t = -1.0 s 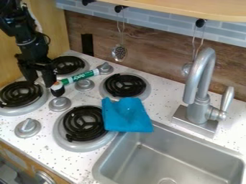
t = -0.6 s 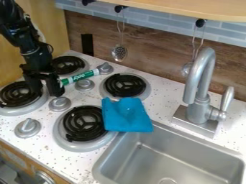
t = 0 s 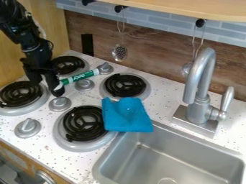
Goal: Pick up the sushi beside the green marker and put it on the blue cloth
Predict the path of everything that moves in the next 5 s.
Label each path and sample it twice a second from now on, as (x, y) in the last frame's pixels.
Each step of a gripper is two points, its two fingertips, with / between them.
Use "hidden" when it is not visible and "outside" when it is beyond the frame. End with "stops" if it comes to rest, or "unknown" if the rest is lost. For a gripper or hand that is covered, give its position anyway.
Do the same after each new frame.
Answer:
black sushi roll with white and orange top: (57, 89) (57, 89) (58, 89) (58, 89) (66, 88) (81, 89) (115, 100) (141, 98) (140, 103) (135, 106) (137, 108)
black robot gripper: (36, 84)/(54, 89) (47, 90)/(61, 96) (50, 91)/(61, 96) (53, 92)/(61, 96) (61, 90)/(69, 95) (76, 91)/(84, 96) (111, 102)/(118, 107) (136, 101)/(143, 105) (135, 105)/(142, 110) (130, 109)/(138, 114) (131, 110)/(140, 117)

